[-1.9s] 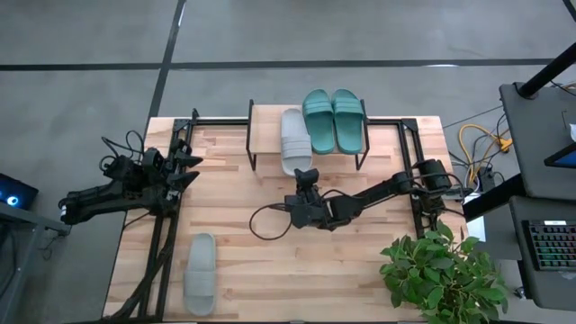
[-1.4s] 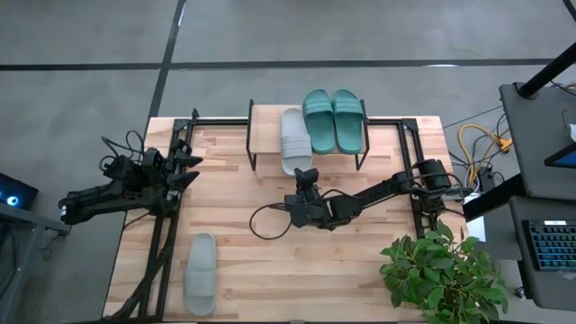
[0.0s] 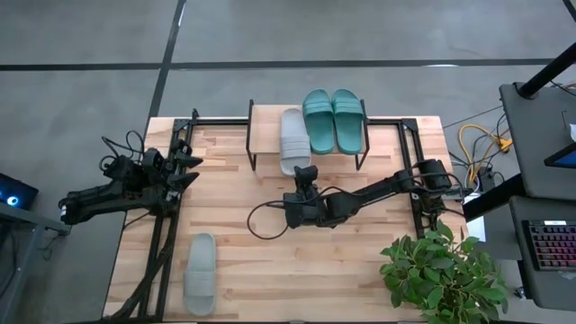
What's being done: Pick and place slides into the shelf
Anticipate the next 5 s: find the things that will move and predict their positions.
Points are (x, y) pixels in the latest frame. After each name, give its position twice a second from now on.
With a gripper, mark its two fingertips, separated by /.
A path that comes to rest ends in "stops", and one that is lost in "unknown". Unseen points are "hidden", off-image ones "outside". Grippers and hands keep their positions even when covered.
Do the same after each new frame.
robot's left gripper: (205, 162)/(202, 173) (205, 162)/(201, 174) (205, 162)/(201, 174) (205, 162)/(202, 174) (205, 162)/(202, 174) (205, 162)/(202, 174) (205, 162)/(202, 174) (205, 162)/(202, 174) (207, 163)/(204, 174) (202, 164)/(197, 176) (214, 150)/(210, 162)
robot's right gripper: (295, 174)/(295, 167) (295, 179)/(295, 171) (295, 182)/(296, 175) (300, 181)/(301, 173) (303, 184)/(304, 176) (302, 193)/(304, 182) (306, 199)/(308, 187) (316, 200)/(317, 190) (319, 199)/(319, 189) (319, 194)/(320, 185) (317, 187)/(319, 178)

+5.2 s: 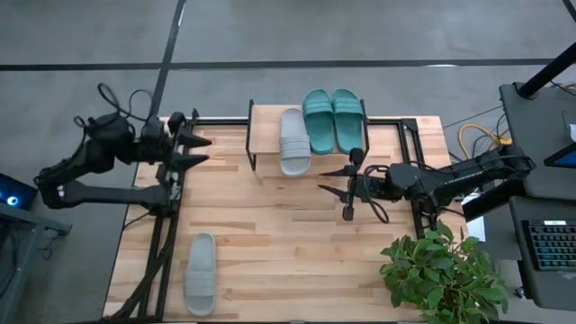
robot's left gripper: (220, 145)/(218, 157) (221, 162)/(222, 171) (223, 198)/(224, 207) (217, 226)/(218, 236) (206, 257)/(208, 267) (202, 265)/(204, 275) (203, 267)/(204, 276) (205, 275)/(206, 284) (202, 282)/(202, 290) (197, 289)/(197, 289) (197, 291)/(197, 291)

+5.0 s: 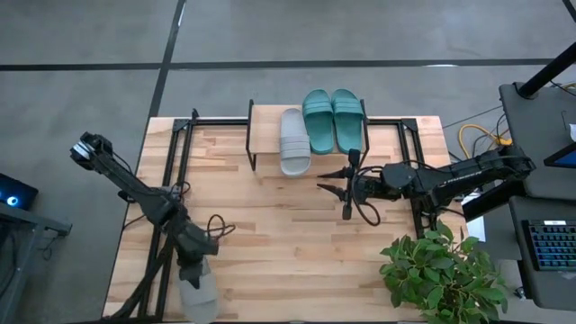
gray slide sandal: (197, 283) (206, 280) (214, 277) (223, 269) (233, 241) (240, 231) stops
robot's left gripper: (197, 291)/(197, 291) (211, 283)/(211, 283) (217, 280)/(217, 280) (213, 277)/(213, 277) (228, 248)/(228, 248) (235, 236)/(235, 236) stops
robot's right gripper: (316, 183)/(317, 177) (311, 200)/(311, 191) (293, 221)/(290, 213) (280, 220)/(275, 212) (282, 233)/(277, 224) (282, 246)/(278, 241) (283, 255)/(278, 251) (282, 264)/(277, 262) (264, 258)/(257, 255) (261, 257)/(256, 255) (260, 252)/(258, 251)

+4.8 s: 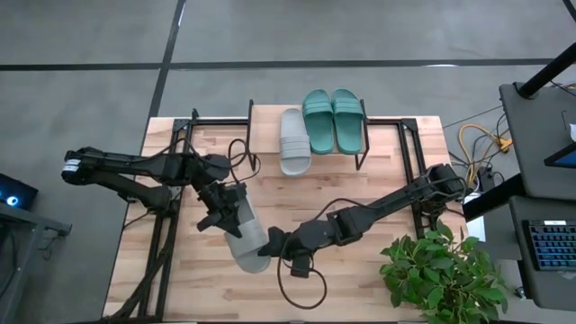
gray slide sandal: (245, 231) (245, 229) (245, 212) (251, 201) (256, 189) (258, 177) (262, 164) (264, 153) stops
robot's left gripper: (240, 237)/(240, 237) (239, 237)/(236, 240) (237, 217)/(228, 224) (230, 189)/(224, 201) (223, 159)/(223, 173) (220, 147)/(223, 160) (225, 154)/(228, 167) (233, 168)/(236, 180) (239, 168)/(243, 179) (246, 173)/(250, 185) (248, 173)/(252, 184)
robot's right gripper: (260, 252)/(259, 252) (260, 251)/(258, 250) (259, 241)/(258, 240) (258, 232)/(258, 231) (260, 216)/(259, 215) (259, 200)/(259, 199) (261, 187)/(260, 185) (262, 175)/(262, 174) (262, 176)/(261, 175) stops

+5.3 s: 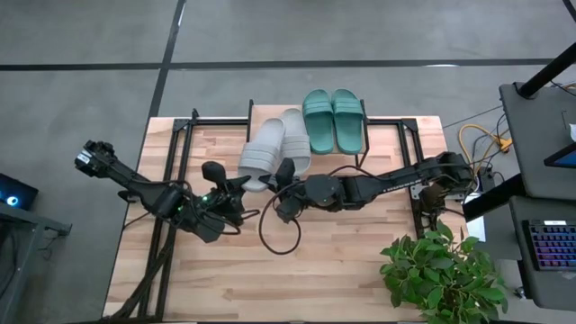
gray slide sandal: (261, 156) (258, 151) (254, 143) (255, 141) (256, 139) (258, 138) (261, 138) stops
robot's left gripper: (251, 176)/(251, 178) (252, 173)/(252, 174) (250, 167)/(250, 167) (256, 167)/(256, 168) (258, 163)/(259, 163) (263, 162)/(264, 163) (264, 159)/(264, 159) (266, 165)/(266, 166) (263, 164)/(263, 164) (266, 160)/(266, 160) (268, 160)/(267, 165)
robot's right gripper: (260, 181)/(260, 180) (264, 178)/(263, 172) (291, 157)/(294, 145) (323, 136)/(329, 122) (324, 138)/(329, 125) (326, 133)/(332, 120) (326, 133)/(331, 120) (326, 137)/(331, 124) stops

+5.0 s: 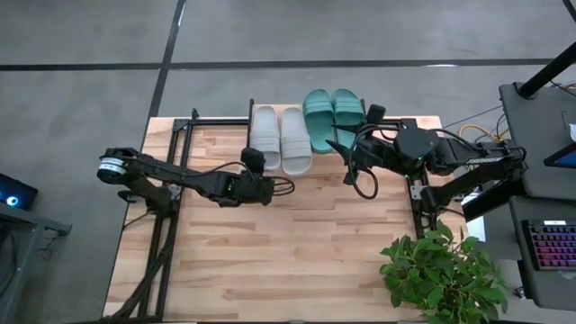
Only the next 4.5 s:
robot's left gripper: (268, 160)/(267, 165) (264, 164)/(263, 175) (264, 189)/(263, 199) (249, 191)/(249, 191) (231, 178)/(231, 178) (221, 183)/(221, 183) (222, 188)/(222, 188) stops
robot's right gripper: (327, 139)/(331, 126) (327, 139)/(331, 127) (327, 142)/(331, 129) (325, 150)/(328, 138) (322, 155)/(325, 146) (322, 155)/(325, 146) (319, 164)/(320, 156) (305, 195)/(304, 187) (323, 194)/(323, 190) (333, 186)/(333, 184)

